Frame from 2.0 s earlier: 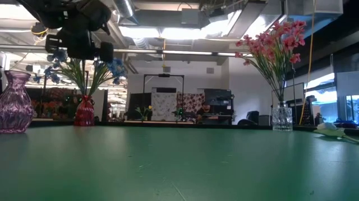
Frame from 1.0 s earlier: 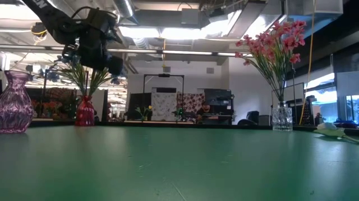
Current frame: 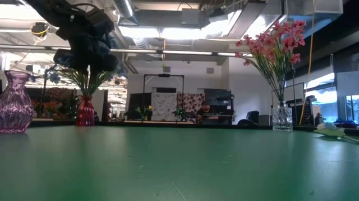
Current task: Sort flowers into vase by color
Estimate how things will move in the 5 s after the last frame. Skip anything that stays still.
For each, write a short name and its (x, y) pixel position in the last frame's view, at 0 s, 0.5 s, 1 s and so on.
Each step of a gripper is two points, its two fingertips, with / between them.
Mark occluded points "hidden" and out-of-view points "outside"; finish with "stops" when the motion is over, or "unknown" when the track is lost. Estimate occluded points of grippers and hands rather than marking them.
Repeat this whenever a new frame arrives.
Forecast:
light blue tulip: (338, 132) (338, 132) (338, 132) (338, 132) (338, 132) (338, 132) (338, 132) (326, 131) (315, 130) (219, 7) hidden
robot's left gripper: (89, 75)/(97, 76) (89, 73)/(97, 72) (79, 75)/(88, 75) (76, 67)/(85, 66) (99, 34)/(104, 27) outside outside outside outside (162, 1)/outside outside
robot's right gripper: outside outside outside/(217, 9) (205, 3)/(211, 15) (205, 4)/(212, 16) (233, 8)/(245, 19) (333, 73)/outside (325, 141)/(355, 142) (309, 134)/(310, 134) (206, 24)/(207, 25) outside

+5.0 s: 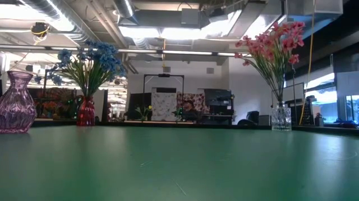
light blue tulip: hidden hidden hidden hidden (45, 27) (42, 26) (39, 25) (40, 20) (29, 31) (67, 29) (67, 125)
robot's left gripper: outside outside outside outside outside outside outside outside outside (93, 22)/(93, 21) (71, 81)/(75, 73)

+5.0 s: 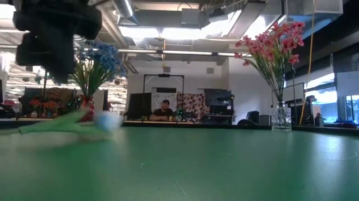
light blue tulip: (67, 125) (59, 130) stops
purple glass vase: hidden hidden hidden hidden hidden hidden (21, 52) (13, 52) hidden hidden (165, 15)
robot's left gripper: (71, 81)/(75, 73) (11, 44)/(24, 32) outside outside outside outside outside outside outside (63, 18)/(78, 6) outside
robot's right gripper: outside outside outside outside/(335, 2) outside/(325, 7) outside/(327, 10) outside/(322, 6) outside outside outside (203, 5)/outside

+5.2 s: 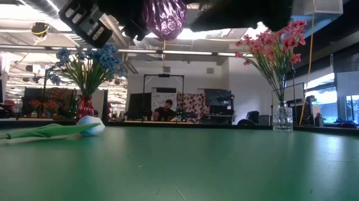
purple glass vase: (165, 15) (168, 12) (170, 9) (173, 6) hidden (128, 20) (121, 70) (121, 73) (122, 75) (124, 76) (122, 80)
robot's left gripper: outside outside outside outside (134, 5)/outside outside (99, 37)/(103, 25) (101, 72)/(104, 64) (111, 68)/(113, 59) (116, 71)/(119, 63) (125, 70)/(128, 61)
robot's right gripper: (191, 29)/(174, 9) (169, 17)/outside (169, 13)/outside (169, 7)/outside outside (120, 10)/(131, 28) (115, 69)/(129, 81) (116, 74)/(128, 85) (117, 75)/(129, 86) stops

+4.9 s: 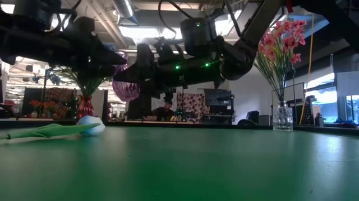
light blue tulip: (58, 130) (58, 130) (58, 130) (58, 130) (58, 130) (58, 130) (58, 130) (58, 130) (58, 130) (59, 130) (82, 93)
purple glass vase: (125, 78) (108, 87) (90, 97) (79, 103) (79, 107) (80, 108) stops
robot's left gripper: (124, 72)/(127, 63) (125, 69)/(127, 66) (98, 78)/(99, 77) (85, 91)/(89, 90) (85, 94)/(89, 92) (81, 98)/(84, 98) (76, 99)/(81, 97) (63, 88)/(67, 78) (44, 95)/(48, 78) (65, 137)/(81, 132) (77, 138)/(82, 137)
robot's right gripper: (117, 77)/(129, 88) (116, 79)/(130, 92) (132, 73)/(144, 85) (133, 75)/(146, 85) (134, 78)/(147, 89) (136, 80)/(148, 94) (137, 82)/(150, 96) (141, 62)/(152, 80) (162, 8)/(173, 36) outside/(180, 24) outside/(178, 20)

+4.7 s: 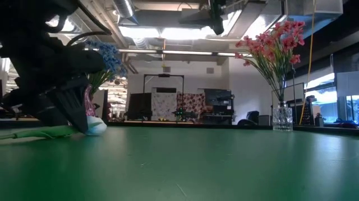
light blue tulip: (60, 131) (96, 67) (117, 27) (114, 23) (111, 18) (104, 15) (99, 20) (100, 36) (101, 45) (101, 53) (102, 55)
robot's left gripper: (70, 139)/(86, 136) (80, 128)/(81, 128) outside (104, 7)/(105, 7) outside outside outside (108, 14)/(109, 14) (104, 31)/(109, 26) (88, 31)/(91, 23) outside
robot's right gripper: outside/(180, 24) outside/(180, 14) outside/(185, 3) outside outside outside outside outside outside outside/(218, 16) outside

